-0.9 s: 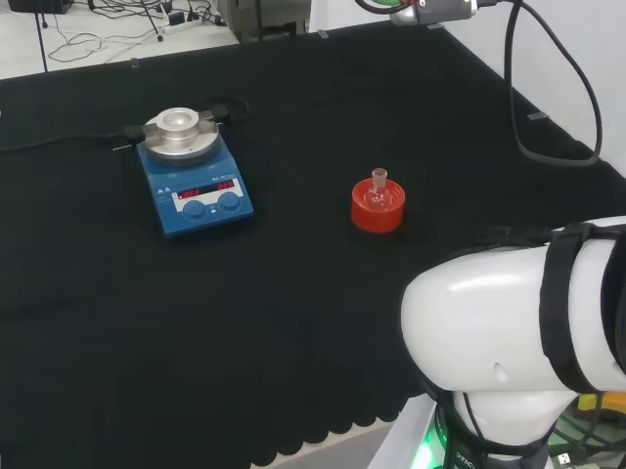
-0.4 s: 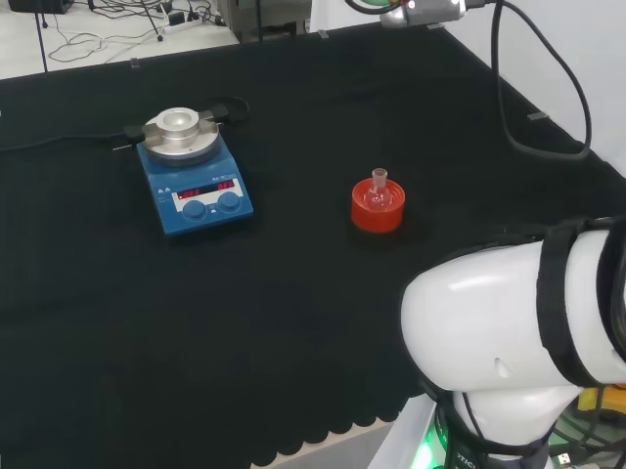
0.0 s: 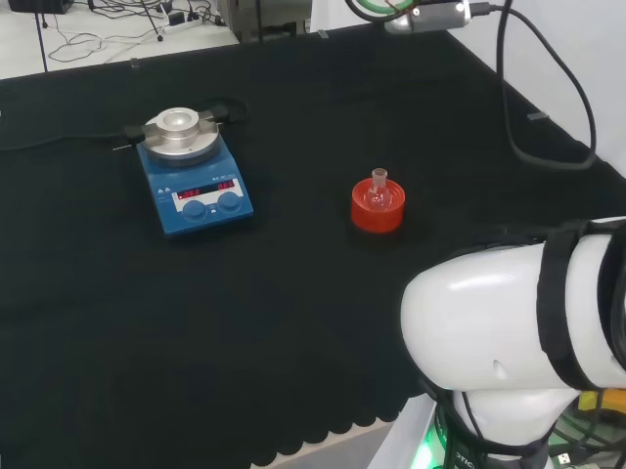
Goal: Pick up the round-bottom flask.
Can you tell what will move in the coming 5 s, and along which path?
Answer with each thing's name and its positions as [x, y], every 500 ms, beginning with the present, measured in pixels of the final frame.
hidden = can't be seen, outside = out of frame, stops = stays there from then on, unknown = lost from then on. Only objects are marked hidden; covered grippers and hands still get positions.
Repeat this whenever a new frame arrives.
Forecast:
robot's hand: outside outside [395, 6] [389, 57] [384, 118] [380, 152] [383, 171] [383, 168] [386, 176] [385, 174] [381, 178]

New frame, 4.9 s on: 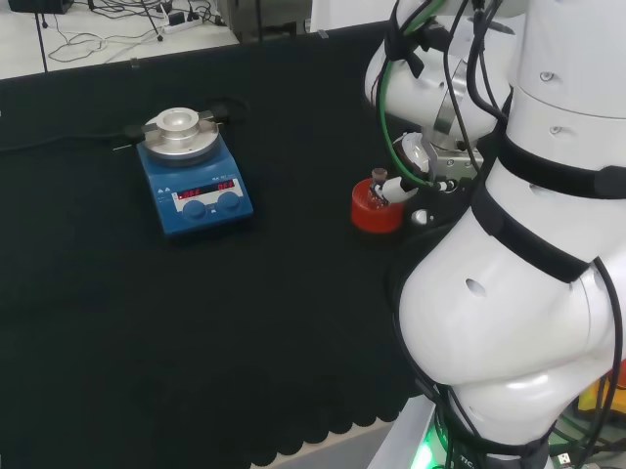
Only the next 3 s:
round-bottom glass flask: [379, 191] [379, 191] [379, 191] [377, 191] [377, 189] [374, 171] [373, 157]
robot's hand: [382, 178] [379, 175] [376, 179] [376, 181] [379, 180] [381, 176] [369, 143]

